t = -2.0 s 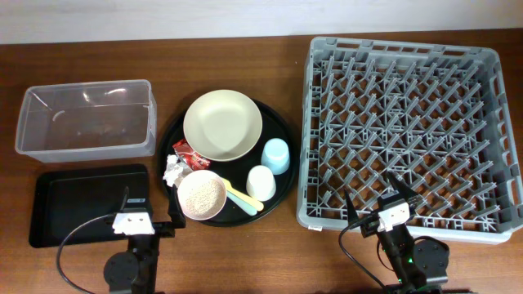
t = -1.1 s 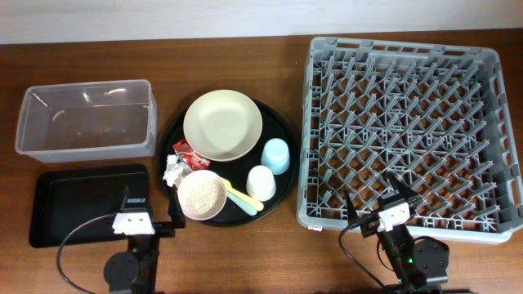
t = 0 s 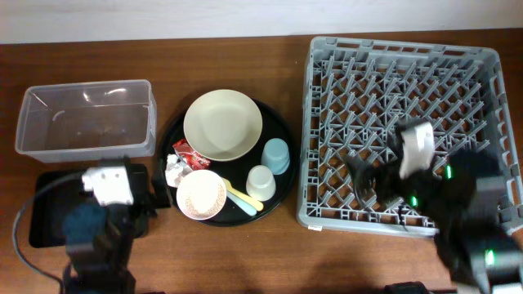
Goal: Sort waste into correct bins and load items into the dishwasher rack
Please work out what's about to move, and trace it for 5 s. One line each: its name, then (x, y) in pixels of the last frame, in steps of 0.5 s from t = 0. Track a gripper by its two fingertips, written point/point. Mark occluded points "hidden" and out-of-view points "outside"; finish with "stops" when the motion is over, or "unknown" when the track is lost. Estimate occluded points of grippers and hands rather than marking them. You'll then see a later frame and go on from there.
white cup: (261, 183) (261, 183) (261, 183) (260, 185) (270, 169) (381, 154) (476, 163) (472, 168) (467, 173) stops
light blue cup: (275, 157) (275, 157) hidden hidden (275, 157) (275, 157) (275, 157) (275, 157) (275, 157) (275, 157) (288, 150)
robot's left gripper: (111, 163)/(160, 160) (127, 165)/(171, 160) (117, 177)/(161, 165) stops
robot's right gripper: (342, 153)/(381, 136) (255, 170)/(288, 156) (247, 182)/(275, 169) (251, 180)/(269, 172) (249, 162)/(269, 154) (380, 132)/(404, 136) (481, 141)/(501, 157) (474, 148)/(493, 163) (428, 106)/(462, 122) (261, 152)/(289, 138) (263, 154)/(287, 141)

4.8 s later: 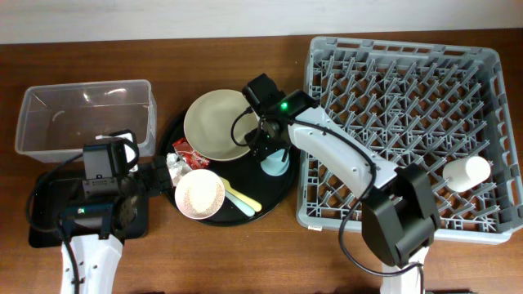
light blue cup: (275, 157) (307, 141) (339, 125) (424, 149) (424, 166) hidden (421, 170) (421, 170) (421, 170) hidden (421, 170)
large cream bowl: (223, 125) (226, 125) (229, 125) (230, 125) (230, 125) (230, 125) (230, 125) (231, 126) (241, 117) (365, 53) (494, 78)
robot's right gripper: (259, 149)/(289, 133) (267, 157)/(285, 147) (310, 112)/(335, 106) (438, 132)/(464, 141) (418, 150)/(443, 160) (384, 117)/(419, 124) (260, 137)/(282, 136) (257, 135)/(275, 140) (276, 130)/(276, 130) (422, 70)/(423, 70) outside

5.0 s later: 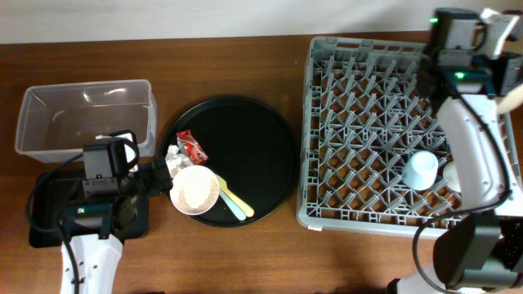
large cream bowl: (494, 78) (499, 82) (481, 78) (443, 99) (435, 105) stops
robot's left gripper: (120, 179)/(163, 167) (120, 179)/(163, 167) (120, 179)/(163, 167) (120, 178)/(163, 166) (120, 178)/(163, 166) (120, 178)/(163, 166) (134, 177)/(175, 167) (154, 209)/(186, 198) (168, 213)/(186, 206) (175, 201)/(182, 198) (178, 198)/(178, 198)
robot's right gripper: outside outside (492, 65)/(504, 62) (371, 53)/(399, 36) (258, 124)/(282, 113) (231, 166)/(255, 156) (236, 151)/(271, 141) (247, 140)/(281, 136) stops

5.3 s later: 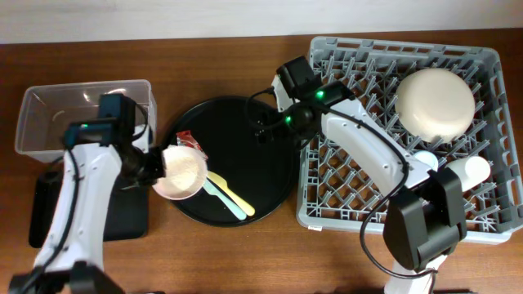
small pink bowl: (179, 172) (120, 204) (91, 219) (80, 218) (77, 208) (88, 203) (99, 197) (105, 195) (106, 192) (108, 189) (110, 189)
white rice: (180, 173) (119, 208) (94, 221) (93, 220) (108, 212) stops
robot's left gripper: (157, 181)/(157, 181) (94, 216)/(94, 216) (66, 235)/(66, 235) (59, 231)/(59, 231) (47, 222)/(47, 222) (59, 196)/(59, 196) (72, 188)/(72, 188) (78, 187)/(78, 187) (90, 180)/(90, 180) (82, 184)/(82, 184) (87, 180)/(87, 180)
robot's right gripper: (254, 135)/(288, 132) (265, 128)/(299, 127) stops

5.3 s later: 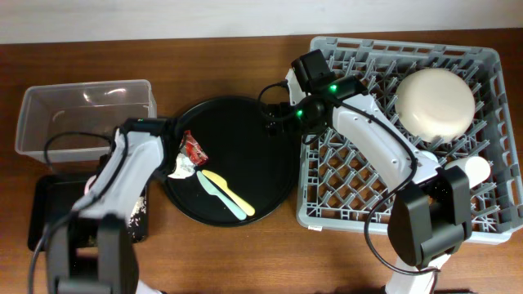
small pink bowl: (112, 189) (203, 142) (226, 146) (227, 147) (227, 147) (230, 150) (288, 129) (346, 108) (404, 87) (401, 88) (392, 93)
robot's left gripper: (93, 192)/(93, 192) (179, 143)/(179, 143) (195, 147)/(230, 149) (54, 154)/(108, 136) (35, 181)/(95, 158) (51, 214)/(109, 191) stops
robot's right gripper: (265, 127)/(298, 126) (307, 104)/(341, 110) (308, 117)/(344, 120) (246, 146)/(275, 141) (241, 144)/(255, 143) (256, 148)/(256, 148) (325, 95)/(326, 95) (413, 66)/(413, 66) (409, 78)/(409, 78) (405, 80)/(405, 80) (393, 85)/(396, 83)

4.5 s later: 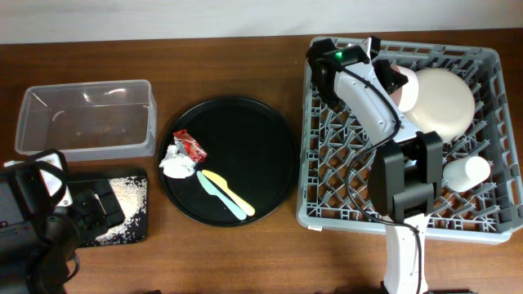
small pink bowl: (401, 88) (392, 93) (374, 104) (367, 108) stops
yellow plastic knife: (228, 192) (228, 192) (228, 192) (228, 192) (228, 192) (228, 192) (232, 188) (239, 184) (252, 174) (279, 156) (306, 138)
robot's right gripper: (405, 80)/(405, 80) (393, 84)/(396, 83) (364, 91)/(375, 82) (311, 107)/(338, 96) (229, 157)/(252, 143) (237, 199)/(247, 185) (229, 198)/(238, 185) (233, 186)/(235, 183) (241, 171)/(241, 170) (321, 95)/(322, 95) (320, 109)/(320, 109)

